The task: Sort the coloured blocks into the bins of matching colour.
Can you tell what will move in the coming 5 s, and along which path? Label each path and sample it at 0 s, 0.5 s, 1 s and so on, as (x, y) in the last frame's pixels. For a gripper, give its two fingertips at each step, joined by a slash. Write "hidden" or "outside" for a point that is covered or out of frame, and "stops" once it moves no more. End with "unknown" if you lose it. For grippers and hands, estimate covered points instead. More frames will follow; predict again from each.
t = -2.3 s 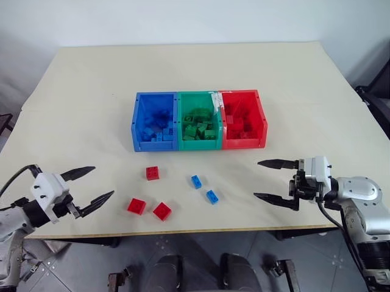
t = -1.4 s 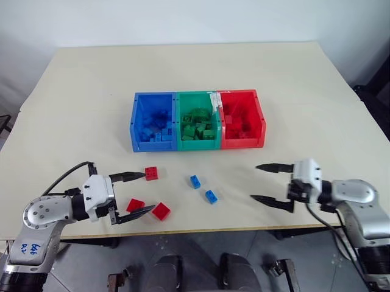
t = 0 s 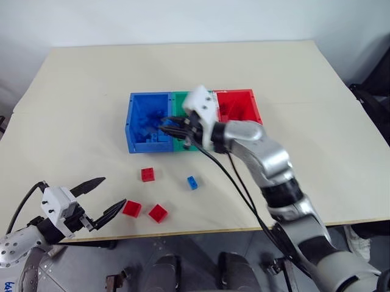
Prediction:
small blue block: (164, 122) (156, 142) (156, 173) (158, 184) (159, 183) (159, 183) (159, 183) (156, 185) stops
small blue block: (192, 182) (189, 183) (188, 183) (189, 183) (190, 182) (191, 182) (193, 178) (166, 143) (147, 126) (147, 132) (146, 139)
red studded block: (147, 175) (143, 176) (140, 177) (142, 177) (143, 176) (144, 176) (143, 176) (140, 177) stops
left gripper: (106, 178)/(127, 199) (109, 173)/(130, 194) (114, 168)/(134, 189) (122, 167)/(139, 189) (135, 165)/(149, 190) (130, 170)/(144, 195) (122, 174)/(138, 198) (115, 166)/(134, 187) (109, 161)/(129, 181) (107, 160)/(126, 181) (105, 160)/(123, 181)
right gripper: (161, 119)/(158, 127) (160, 112)/(154, 127) (172, 111)/(163, 137) (200, 134)/(192, 163) (223, 158)/(215, 186) (207, 168)/(198, 191) (192, 169)/(186, 183) (167, 140)/(163, 148) (173, 131)/(169, 145) (211, 151)/(208, 174) (249, 172)/(247, 203)

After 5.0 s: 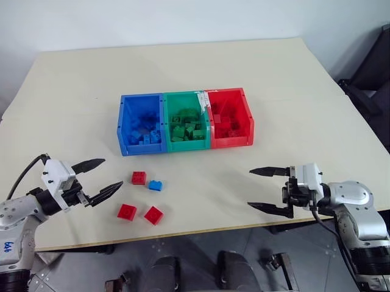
small blue block: (155, 186) (161, 184) (162, 183) (167, 173) (168, 138) (167, 135) stops
small blue block: (146, 139) (154, 137) (156, 136) (157, 136) hidden hidden (159, 136) stops
red studded block: (139, 178) (145, 176) (147, 175) (148, 174) (148, 174) (148, 174) (149, 174) (149, 174) (149, 174) (149, 175) hidden
red square block: (127, 212) (133, 209) (135, 207) (136, 207) stops
red square block: (154, 215) (158, 213) (160, 212) (161, 211) (160, 211) (161, 211) (163, 211) (162, 212) (162, 212) (163, 212) (179, 201)
left gripper: (105, 160)/(123, 181) (150, 168)/(153, 197) (166, 174)/(165, 194) (172, 168)/(172, 180) (160, 135)/(165, 147) (131, 132)/(143, 150) (98, 143)/(114, 167) (123, 163)/(128, 188) (148, 183)/(142, 210) (169, 200)/(156, 226) (180, 191)/(177, 210)
right gripper: (249, 172)/(247, 203) (253, 167)/(250, 200) (254, 165)/(249, 200) (256, 160)/(248, 194) (260, 146)/(247, 180) (256, 149)/(246, 184) (249, 157)/(244, 193) (253, 166)/(248, 202) (256, 175)/(253, 211) (260, 181)/(255, 217) (263, 176)/(256, 209)

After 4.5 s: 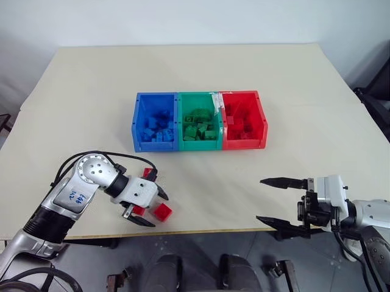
red square block: (138, 208) (138, 207) (141, 206) hidden (137, 207) (137, 207) (137, 207) (137, 207) (136, 206) (166, 172) (229, 127)
red square block: (163, 212) (179, 201) (227, 136) (240, 124) (238, 125) (239, 125) (239, 125) (239, 125) (238, 125) (240, 125) (242, 125)
left gripper: (169, 200)/(156, 226) (180, 191)/(177, 210) (222, 128)/(227, 144) (230, 102)/(240, 123) (204, 108)/(215, 132) (133, 150)/(146, 174) (100, 176)/(114, 200) (113, 187)/(125, 206) (126, 199)/(136, 212) (160, 170)/(170, 181) (222, 124)/(228, 138)
right gripper: (260, 181)/(255, 217) (263, 176)/(256, 209) (308, 160)/(282, 181) (308, 153)/(278, 172) (280, 150)/(258, 176) (248, 162)/(241, 193) (228, 170)/(232, 205) (231, 172)/(234, 207) (234, 174)/(236, 210) (255, 166)/(248, 198) (285, 164)/(265, 189)

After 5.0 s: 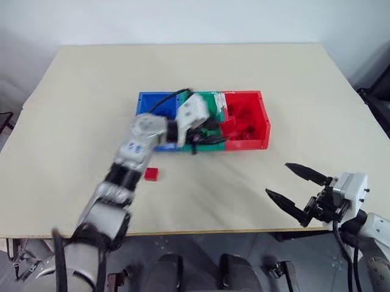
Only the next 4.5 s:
red studded block: (151, 175) (148, 176) (147, 176) (149, 175) (150, 175) (153, 170) (155, 174) (175, 163) (208, 142) (241, 122)
red square block: (229, 127) (234, 129) (239, 131) (241, 131) stops
left gripper: (222, 124)/(228, 138) (220, 111)/(226, 134) (175, 117)/(185, 144) (101, 150)/(118, 174) (110, 170)/(123, 195) (150, 164)/(153, 190) (154, 169)/(156, 185) (170, 154)/(175, 169) (195, 127)/(203, 147) (220, 99)/(231, 124)
right gripper: (285, 164)/(265, 189) (279, 160)/(259, 188) (262, 159)/(248, 190) (241, 163)/(237, 197) (241, 169)/(239, 203) (247, 174)/(243, 208) (248, 176)/(244, 209) (259, 171)/(248, 201) (274, 160)/(255, 186) (289, 149)/(261, 170)

